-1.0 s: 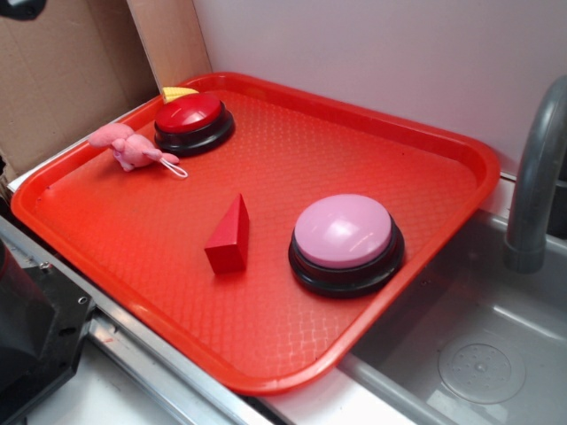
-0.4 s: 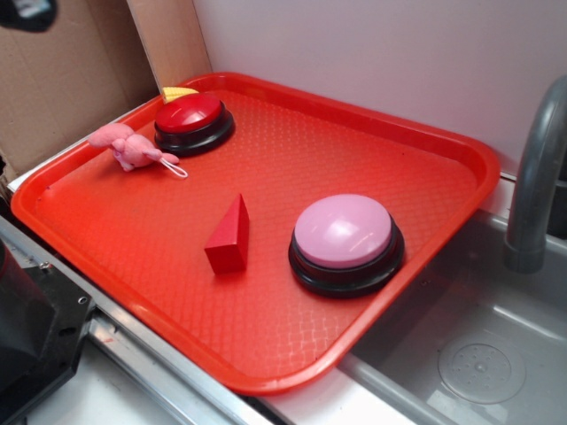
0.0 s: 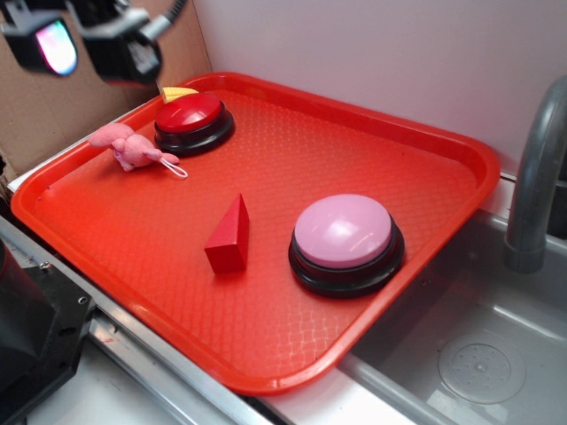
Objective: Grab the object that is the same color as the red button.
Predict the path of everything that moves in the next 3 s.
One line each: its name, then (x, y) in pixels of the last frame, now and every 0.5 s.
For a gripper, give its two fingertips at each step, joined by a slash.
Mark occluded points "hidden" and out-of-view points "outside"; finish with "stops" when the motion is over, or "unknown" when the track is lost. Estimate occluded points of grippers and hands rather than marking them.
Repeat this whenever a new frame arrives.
red triangular block: (229, 240) (229, 240) (229, 240) (225, 242) (221, 243) (192, 176) (163, 108)
robot's right gripper: (74, 79)/(141, 81) (158, 181)/(232, 169) (195, 223)/(267, 208) (202, 242)/(270, 222) (209, 245)/(254, 230) (205, 231)/(239, 223) (176, 126)/(209, 127)

